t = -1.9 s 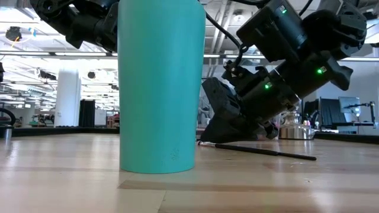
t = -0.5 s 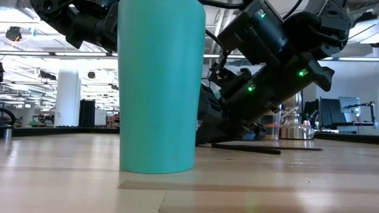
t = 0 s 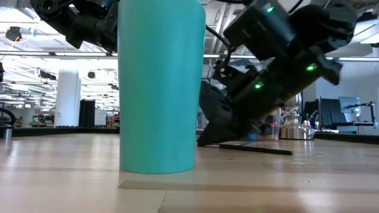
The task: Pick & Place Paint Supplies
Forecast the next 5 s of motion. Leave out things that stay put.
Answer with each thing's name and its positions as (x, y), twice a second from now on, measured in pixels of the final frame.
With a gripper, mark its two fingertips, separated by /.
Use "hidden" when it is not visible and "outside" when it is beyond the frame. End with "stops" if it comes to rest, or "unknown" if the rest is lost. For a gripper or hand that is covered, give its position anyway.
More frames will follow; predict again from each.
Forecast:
thick black paintbrush: (240, 148) (264, 123) hidden hidden hidden hidden hidden hidden hidden hidden hidden
robot's left gripper: (176, 56)/(174, 51) (176, 56)/(174, 51) (166, 71)/(164, 66) (134, 76)/(125, 68) (119, 65)/(106, 56) (128, 52)/(116, 42) (142, 43)/(133, 35) (129, 66)/(120, 60) (130, 63)/(121, 56) (131, 61)/(122, 54) (128, 58)/(119, 50)
robot's right gripper: (207, 154)/(207, 154) (220, 114)/(220, 114) (222, 40)/(222, 40) outside outside outside outside outside outside outside outside

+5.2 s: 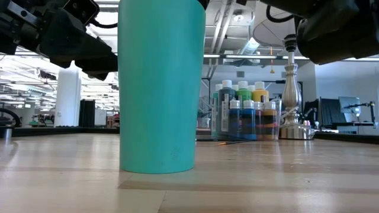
robot's left gripper: (128, 58)/(119, 50) (128, 57)/(119, 49) (128, 57)/(119, 49) (142, 67)/(139, 62) (138, 87)/(136, 85) (149, 73)/(150, 70) (150, 48)/(150, 44) (151, 52)/(152, 49) stops
robot's right gripper: outside outside outside outside (227, 6)/(232, 8) outside outside (213, 64)/(214, 67) (207, 96)/(209, 98) (202, 112)/(203, 112) (215, 121)/(215, 121)

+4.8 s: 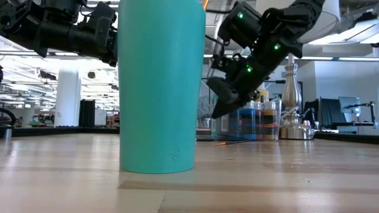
thin orange-tipped paintbrush: (236, 142) (236, 142) (236, 142) (236, 142) (236, 142) (236, 142) (236, 142) (236, 142) (236, 142) (236, 142) (249, 143)
black paintbrush: (207, 140) (207, 140) (214, 140) (217, 140) (216, 140) (212, 139) (208, 139) (206, 139) (206, 139) (203, 139) (192, 140)
robot's right gripper: (212, 116)/(212, 116) (212, 133)/(212, 133) (219, 140)/(219, 140) (231, 135)/(231, 135) (214, 122)/(214, 122) (219, 142)/(219, 142) (218, 119)/(218, 119) (223, 126)/(223, 126) (221, 126)/(221, 126) (221, 138)/(221, 138) (223, 136)/(223, 136)

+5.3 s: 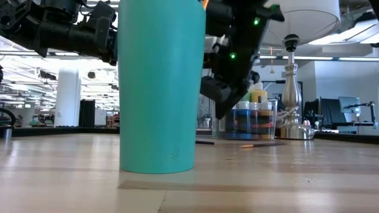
thin orange-tipped paintbrush: (263, 145) (286, 147) (297, 148) (295, 148) (293, 148) (293, 148) (296, 149) (309, 151) (309, 153) (303, 152) (300, 151)
robot's left gripper: (152, 53)/(153, 50) (152, 52)/(153, 50) (152, 52)/(153, 49) (152, 52)/(153, 49) (152, 52)/(153, 49) (152, 52)/(153, 49) (153, 51)/(153, 48) (153, 51)/(153, 48) (153, 51)/(153, 48) (152, 49)/(152, 45) (152, 46)/(151, 41)
robot's right gripper: (218, 118)/(218, 118) (250, 115)/(250, 115) (298, 129)/(298, 129) (312, 137)/(312, 137) (295, 136)/(295, 136) (298, 147)/(298, 147) (314, 147)/(314, 147) (334, 153)/(334, 153) (335, 144)/(335, 144) (337, 148)/(337, 148) (360, 158)/(360, 158)

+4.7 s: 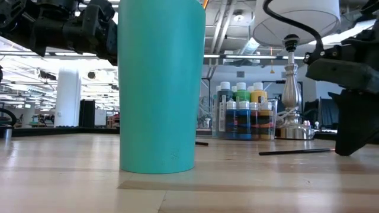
thin orange-tipped paintbrush: (300, 151) (300, 151) (300, 151) (299, 152) (303, 152) (303, 153) (303, 153) (303, 153) (307, 153) (317, 153) (320, 153)
robot's right gripper: (346, 164)/(346, 164) (362, 157)/(362, 157) (344, 151)/(344, 151) (322, 145)/(322, 145) (305, 139)/(305, 139) (260, 87)/(260, 87) (310, 129)/(310, 129) (324, 149)/(324, 149) (301, 146)/(301, 146) (279, 142)/(279, 142) (256, 113)/(256, 113)

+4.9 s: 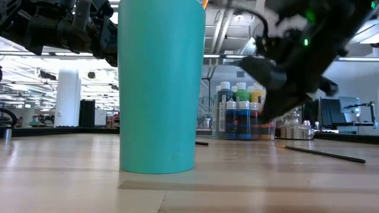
robot's right gripper: (263, 122)/(263, 122) (229, 65)/(229, 65) (291, 58)/(291, 58) outside outside (262, 50)/(262, 50) (272, 104)/(272, 104) (292, 117)/(292, 117) (277, 125)/(277, 126) (290, 121)/(291, 121) (279, 118)/(295, 120)

